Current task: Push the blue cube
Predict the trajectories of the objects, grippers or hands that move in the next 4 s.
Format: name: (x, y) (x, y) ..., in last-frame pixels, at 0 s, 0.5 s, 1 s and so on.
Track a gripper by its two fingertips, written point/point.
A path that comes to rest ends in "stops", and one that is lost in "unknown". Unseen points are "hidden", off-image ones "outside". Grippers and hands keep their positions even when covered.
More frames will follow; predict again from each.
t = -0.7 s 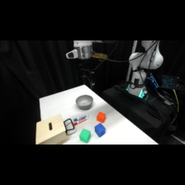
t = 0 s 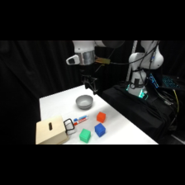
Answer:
black robot gripper: (95, 94)/(86, 88) (96, 103)/(91, 98) (98, 112)/(96, 109) (101, 123)/(99, 121) (101, 128)/(99, 126) (99, 121)/(98, 119) (96, 106)/(93, 103) (94, 96)/(87, 91) (91, 90)/(83, 84)

